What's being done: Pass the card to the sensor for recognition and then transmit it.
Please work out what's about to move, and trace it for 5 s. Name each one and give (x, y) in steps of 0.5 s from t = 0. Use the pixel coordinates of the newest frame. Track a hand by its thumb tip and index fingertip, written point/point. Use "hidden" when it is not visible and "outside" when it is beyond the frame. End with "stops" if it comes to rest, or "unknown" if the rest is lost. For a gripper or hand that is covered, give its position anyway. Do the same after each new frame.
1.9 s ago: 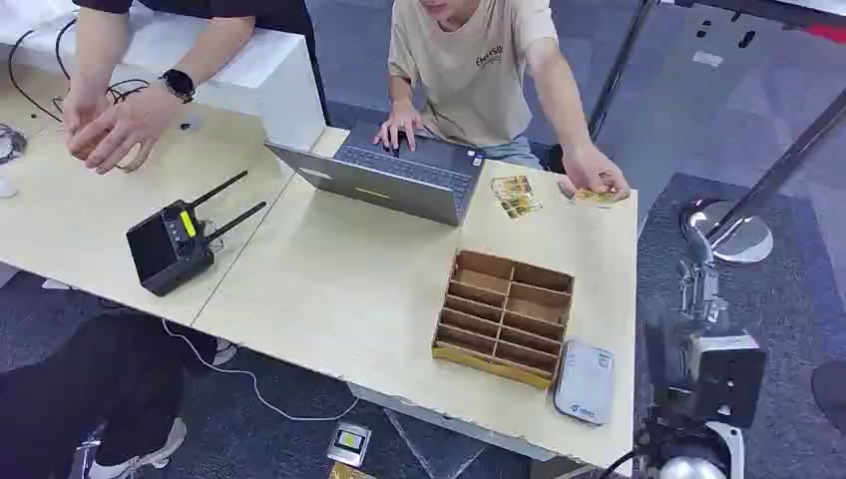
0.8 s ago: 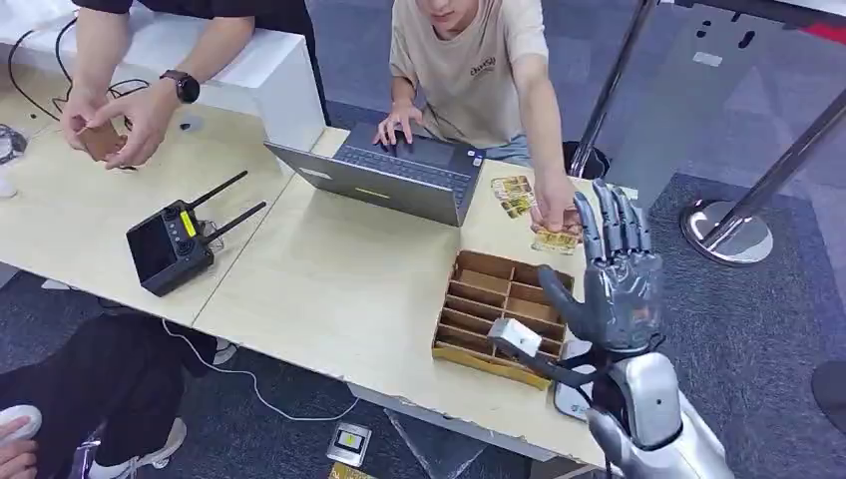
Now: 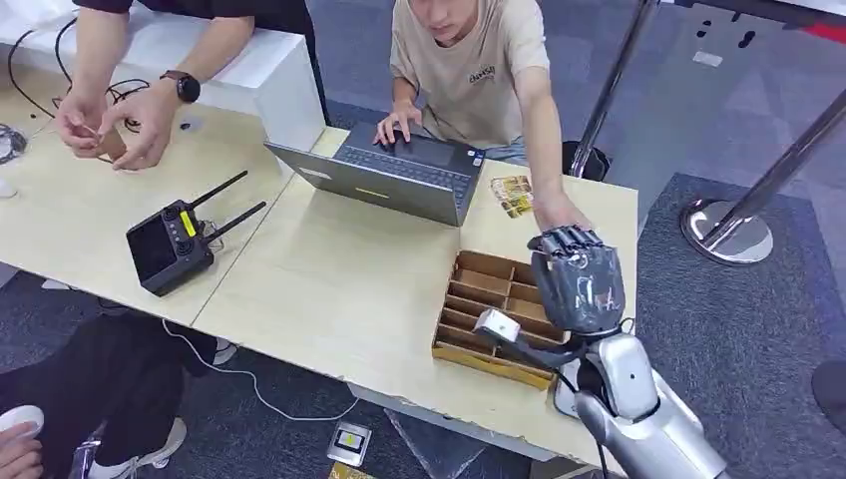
yellow printed card: hidden hidden hidden (617, 307) (611, 339) (604, 372) (602, 369) (600, 365) (613, 329) (638, 270) (655, 214)
yellow printed card: (512, 188) (512, 188) (515, 185) (518, 181) (515, 176) (512, 171) (523, 212) (534, 252) (535, 285) (530, 314) (528, 338)
brown cardboard piece: (110, 143) (87, 140) (85, 134) (83, 127) (87, 131) (90, 135) (93, 137) (95, 139) stops
five-fingered robot hand: (538, 259)/(531, 243) (530, 259)/(524, 249) (571, 277)/(566, 267) (612, 295)/(608, 284) (605, 327)/(601, 315) (598, 360)/(595, 345) (591, 359)/(592, 345) (584, 358)/(589, 345) (599, 321)/(602, 308) (627, 259)/(626, 247) (648, 200)/(642, 187)
right hand of person in beige shirt: (541, 234)/(562, 246) (534, 220)/(521, 234) (521, 195)/(517, 209) (509, 171)/(514, 184) (513, 175)/(519, 187) (517, 179)/(525, 189) (520, 178)/(529, 193) (522, 176)/(534, 197) (522, 179)/(533, 199) (519, 184)/(529, 201) (517, 188)/(526, 202)
left hand of person in beige shirt: (420, 123)/(407, 140) (420, 123)/(407, 140) (420, 124)/(406, 140) (419, 124)/(404, 140) (418, 125)/(404, 140) (418, 126)/(404, 140) (472, 176)/(458, 190) (526, 227)/(512, 241) (543, 266)/(533, 282) (535, 298)/(532, 316) (532, 315)/(530, 338)
right hand of person in black shirt: (100, 130)/(114, 165) (86, 126)/(85, 151) (91, 121)/(75, 149) (95, 116)/(66, 147) (95, 116)/(67, 146) (95, 116)/(67, 144) (100, 119)/(73, 149) stops
left hand of person in black shirt: (93, 132)/(89, 144) (79, 123)/(66, 151) (90, 114)/(64, 143) (100, 106)/(62, 135) (96, 110)/(65, 137) (93, 114)/(69, 139) (96, 117)/(73, 142) (100, 120)/(78, 146) (101, 123)/(79, 148) (99, 124)/(78, 150) (95, 127)/(77, 151)

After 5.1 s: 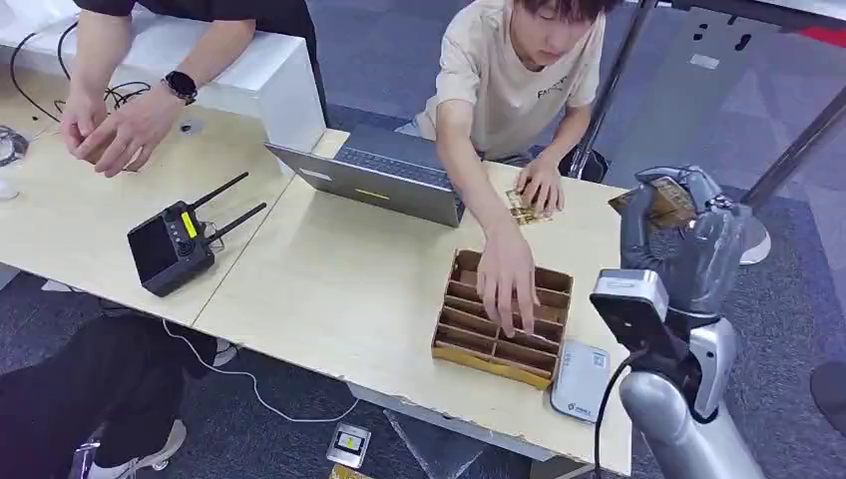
yellow printed card: (653, 205) (613, 180) hidden hidden hidden (546, 177) (527, 198) stops
white handheld controller: hidden (19, 369) (63, 347) hidden hidden hidden hidden hidden hidden hidden hidden
five-fingered robot hand: (646, 191)/(638, 176) (587, 168)/(583, 153) (535, 153)/(527, 139) (541, 173)/(551, 126) (547, 193)/(575, 112) (545, 205)/(592, 127) (526, 267)/(590, 185) (531, 302)/(586, 222) (517, 321)/(564, 243) (514, 337)/(558, 263) (517, 349)/(560, 279)
right hand of person in beige shirt: (517, 188)/(526, 202) (551, 171)/(529, 183) (524, 172)/(534, 184) (530, 164)/(532, 179) (537, 157)/(530, 174) (542, 167)/(537, 181) (512, 187)/(524, 204) (521, 188)/(531, 202) (519, 197)/(534, 213) (523, 195)/(534, 208) (522, 192)/(528, 204)
left hand of person in beige shirt: (535, 307)/(529, 332) (451, 103)/(448, 114) (410, 123)/(399, 130) stops
operator's hand: outside (17, 352)/(33, 369) (71, 327)/(87, 345) (45, 375)/(58, 390) (20, 423)/(29, 434) outside outside outside outside outside outside

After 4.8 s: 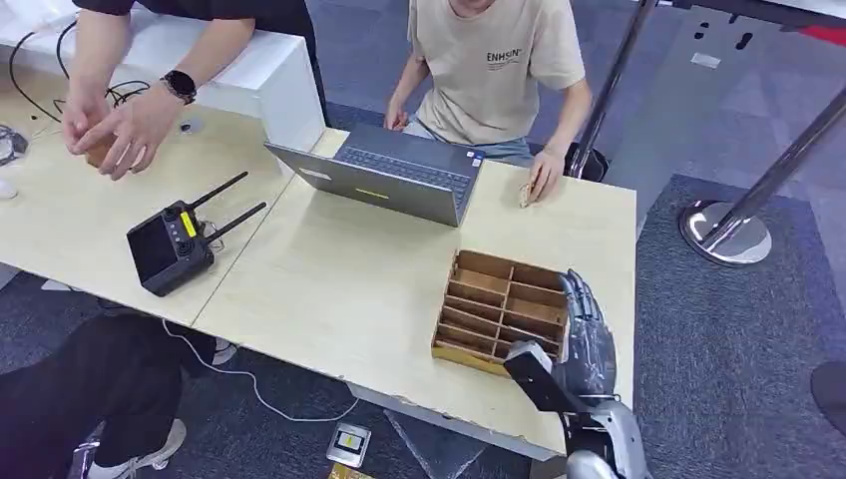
yellow printed card: (530, 193) (520, 204) (549, 179) (539, 190) (529, 202) stops
yellow printed card: (530, 340) (530, 340) (527, 327) (520, 332) (513, 338) hidden hidden hidden hidden hidden (535, 331)
yellow printed card: (530, 193) (520, 204) (549, 179) (539, 190) (529, 202) stops
brown cardboard piece: (99, 144) (98, 147) (98, 146) (91, 150) (84, 154) (88, 150) (91, 146) (94, 142) stops
five-fingered robot hand: (516, 345)/(562, 275) (520, 355)/(556, 284) (538, 333)/(539, 318) (532, 334)/(536, 310) (527, 335)/(533, 303) (526, 317)/(544, 268) (527, 299)/(557, 231) (529, 281)/(570, 195) (523, 296)/(559, 210) (514, 319)/(554, 237) (508, 331)/(545, 253)
right hand of person in beige shirt: (531, 185)/(530, 201) (509, 202)/(525, 209) (539, 180)/(531, 197) (526, 191)/(523, 206) (512, 202)/(515, 216) (511, 224)/(516, 239) (515, 246)/(522, 262) (520, 267)/(527, 284) (535, 233)/(542, 251) (547, 256)/(567, 270) (549, 260)/(576, 282)
right hand of person in black shirt: (102, 122)/(73, 150) (102, 122)/(74, 150) (102, 122)/(75, 151) (89, 134)/(84, 160) (76, 147)/(93, 168) (73, 148)/(93, 168) (74, 147)/(94, 168) (74, 147)/(95, 168) (75, 150)/(97, 169) (77, 149)/(99, 169) (78, 142)/(102, 168)
left hand of person in black shirt: (100, 119)/(78, 140) (100, 120)/(78, 140) (100, 120)/(78, 140) (96, 122)/(69, 145) (92, 124)/(61, 149) (93, 123)/(65, 147) (95, 121)/(70, 143) stops

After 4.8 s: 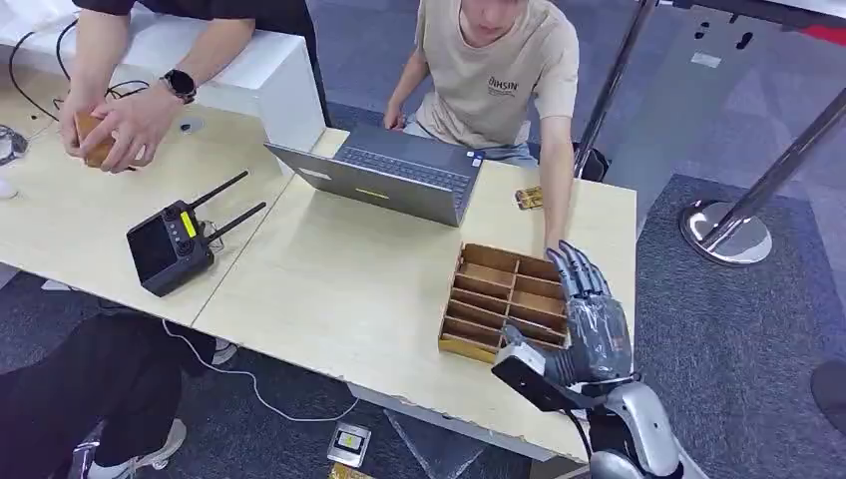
yellow printed card: (535, 331) (535, 331) (535, 331) (535, 331) (535, 331) (535, 331) (534, 319) (533, 318) (542, 271) (554, 269) (584, 306)
five-fingered robot hand: (508, 328)/(549, 250) (509, 335)/(540, 258) (510, 341)/(531, 267) (512, 344)/(529, 275) (517, 345)/(531, 281) (525, 341)/(533, 295) (530, 324)/(525, 310) (529, 323)/(524, 308) (535, 278)/(533, 262) (559, 269)/(560, 253) (591, 308)/(593, 290)
right hand of person in beige shirt: (549, 259)/(575, 281) (549, 260)/(578, 284) (549, 260)/(581, 288) (549, 261)/(582, 290) (549, 261)/(581, 292) (549, 261)/(580, 294) (547, 263)/(579, 294) (546, 266)/(580, 300) (545, 265)/(576, 294) (558, 251)/(569, 269) (562, 245)/(549, 259)
right hand of person in black shirt: (79, 148)/(103, 168) (76, 132)/(101, 167) (73, 116)/(99, 166) (71, 110)/(97, 164) (71, 111)/(97, 161) (71, 111)/(97, 161) (71, 111)/(97, 161) (70, 111)/(97, 161) (66, 108)/(95, 163) stops
left hand of person in black shirt: (97, 112)/(71, 143) (87, 113)/(70, 144) (77, 114)/(69, 145) (73, 114)/(70, 146) (73, 115)/(71, 146) (73, 115)/(71, 146) (73, 115)/(71, 146) (71, 115)/(70, 146) (66, 114)/(66, 144) stops

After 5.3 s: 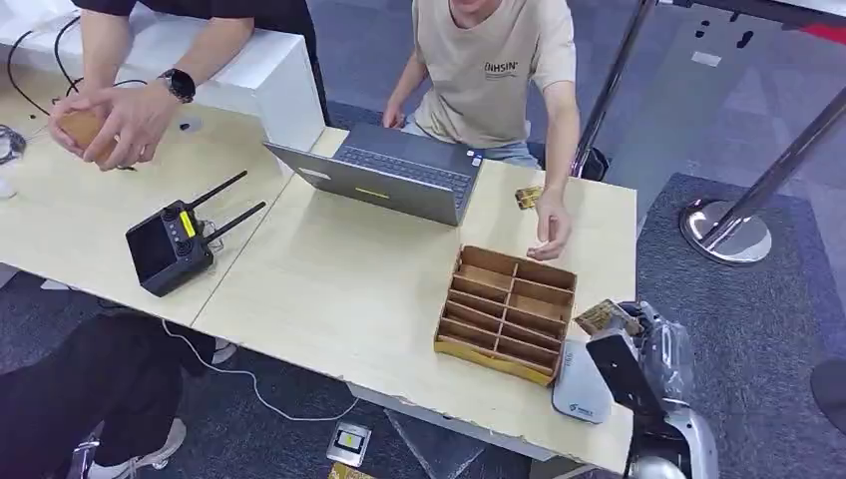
yellow printed card: (608, 322) (616, 311) (624, 300) (623, 278) (608, 239) (592, 200) (579, 208) (566, 215) (553, 212) (540, 200) (534, 198)
five-fingered robot hand: (616, 324)/(619, 306) (624, 312)/(628, 294) (632, 300)/(637, 282) (629, 278)/(635, 260) (609, 241)/(615, 222) (590, 204)/(595, 184) (579, 213)/(606, 179) (569, 221)/(617, 174) (587, 255)/(642, 178) (625, 305)/(677, 188) (656, 337)/(713, 198)
right hand of person in beige shirt: (543, 238)/(530, 254) (571, 240)/(545, 256) (598, 241)/(561, 257) (607, 235)/(568, 252) (589, 217)/(563, 236) (571, 200)/(558, 220) (563, 205)/(560, 222) (556, 210)/(562, 225) (550, 203)/(555, 218) (545, 189)/(542, 204) (541, 191)/(541, 207)
right hand of person in black shirt: (61, 107)/(86, 157) (66, 107)/(81, 155) (71, 106)/(77, 153) (74, 106)/(75, 151) (73, 106)/(76, 149) (73, 106)/(78, 147) (74, 106)/(77, 146) (75, 106)/(77, 145) (74, 105)/(81, 150) (71, 104)/(87, 159) (78, 103)/(79, 153)
left hand of person in black shirt: (59, 112)/(62, 143) (59, 112)/(62, 143) (59, 112)/(62, 144) (58, 112)/(62, 144) (57, 112)/(61, 144) (55, 111)/(61, 144) (56, 111)/(61, 144) (57, 111)/(61, 143) (58, 111)/(61, 142) (59, 110)/(61, 141) (76, 106)/(60, 132)
operator's hand: outside outside outside outside outside (71, 429)/(114, 426) (43, 442)/(73, 443) (15, 455)/(32, 460) outside outside outside

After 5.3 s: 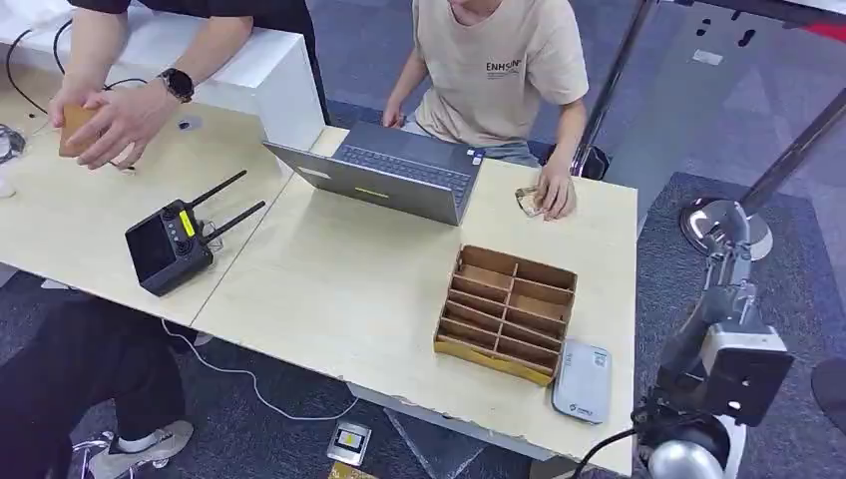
five-fingered robot hand: (671, 349)/(735, 205) (696, 357)/(771, 206) (696, 347)/(766, 200) (689, 339)/(753, 193) (687, 343)/(746, 199) (687, 293)/(730, 189) (654, 276)/(708, 188) (612, 271)/(684, 189) (645, 281)/(676, 193) (686, 290)/(670, 198) (695, 291)/(669, 204)
right hand of person in beige shirt: (538, 198)/(546, 216) (525, 193)/(540, 210) (513, 195)/(535, 210) (512, 200)/(538, 214) (532, 185)/(537, 205) (535, 183)/(522, 192) (524, 192)/(512, 201) (513, 202)/(504, 217) (511, 206)/(503, 220) (512, 203)/(502, 220) (510, 198)/(500, 221)
left hand of person in beige shirt: (403, 120)/(394, 127) (403, 120)/(394, 127) (403, 120)/(394, 127) (403, 120)/(394, 127) (403, 120)/(394, 127) (403, 120)/(394, 127) (411, 114)/(403, 123) (420, 106)/(414, 119) (433, 136)/(423, 151) stops
left hand of person in black shirt: (93, 102)/(58, 124) (93, 105)/(59, 127) (93, 106)/(62, 127) (93, 106)/(61, 127) (93, 106)/(61, 127) (93, 106)/(61, 127) (93, 106)/(61, 128) (94, 107)/(61, 128) (93, 111)/(65, 133) (91, 114)/(67, 138) (90, 116)/(67, 143)

